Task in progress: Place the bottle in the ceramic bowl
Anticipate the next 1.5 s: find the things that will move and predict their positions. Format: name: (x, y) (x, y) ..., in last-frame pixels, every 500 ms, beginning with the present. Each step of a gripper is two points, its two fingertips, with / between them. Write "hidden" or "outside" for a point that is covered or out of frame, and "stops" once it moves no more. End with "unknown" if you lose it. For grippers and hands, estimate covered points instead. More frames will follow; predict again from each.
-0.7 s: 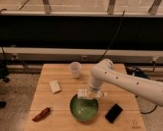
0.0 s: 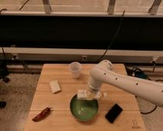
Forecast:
robot's right gripper: (88, 96)/(88, 94) (88, 98)/(88, 94) (88, 101)/(87, 91) (88, 104)/(87, 90)

